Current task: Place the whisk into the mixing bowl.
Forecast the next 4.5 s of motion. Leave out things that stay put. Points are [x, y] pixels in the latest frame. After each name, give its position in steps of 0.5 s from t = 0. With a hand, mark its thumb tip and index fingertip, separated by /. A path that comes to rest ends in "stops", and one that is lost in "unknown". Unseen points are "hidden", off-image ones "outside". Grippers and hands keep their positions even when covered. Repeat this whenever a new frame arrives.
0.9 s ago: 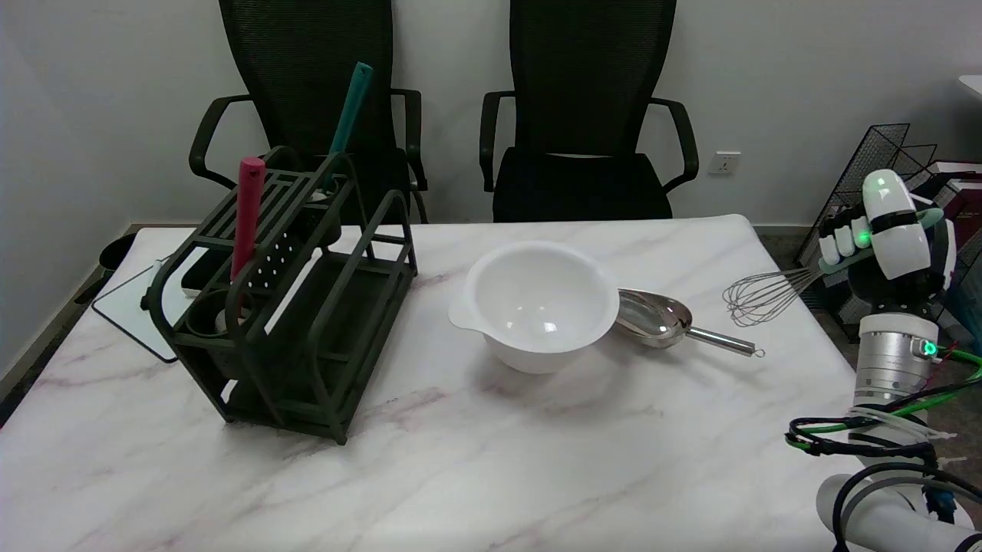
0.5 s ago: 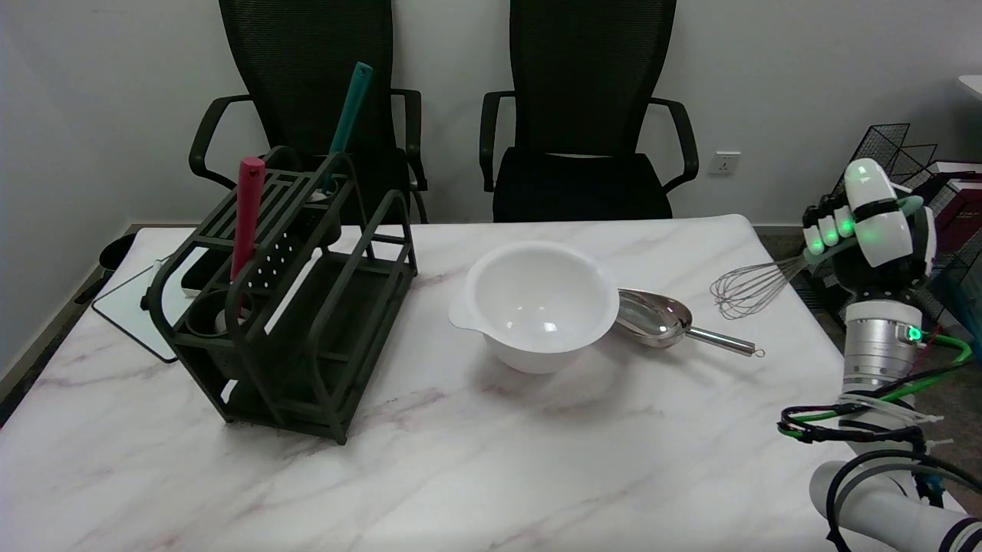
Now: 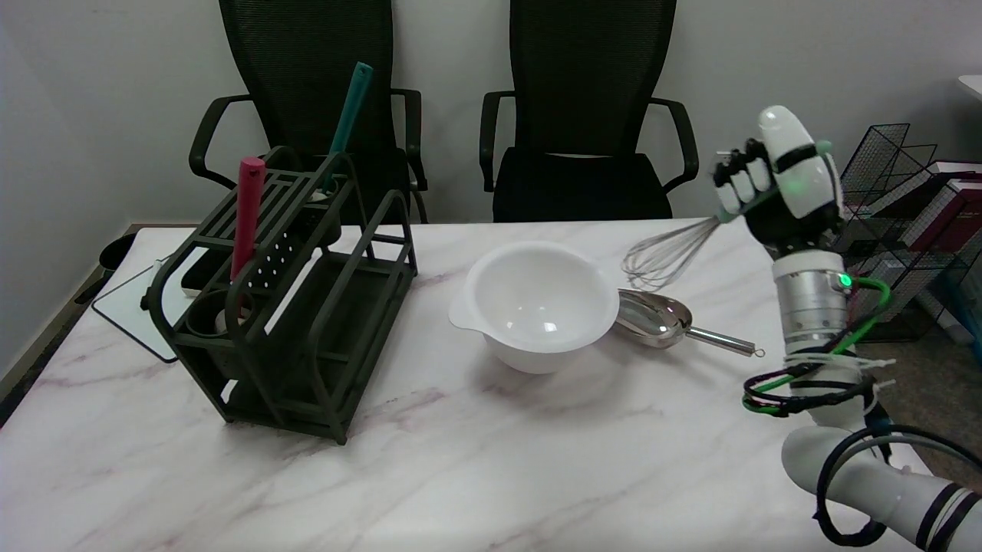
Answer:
wire whisk with mint green handle: [723, 216] [631, 189] [613, 210] [596, 232] [578, 253] [578, 262] [577, 271] [577, 276] [578, 282] [578, 285]
five-fingered robot hand: [770, 117]/[756, 149] [672, 64]/[661, 103] [647, 93]/[639, 129] [622, 122]/[616, 156] [597, 150]/[594, 182] [605, 159]/[594, 177] [612, 167]/[594, 172] [617, 172]/[594, 167] [692, 158]/[680, 142] [736, 150]/[732, 127]

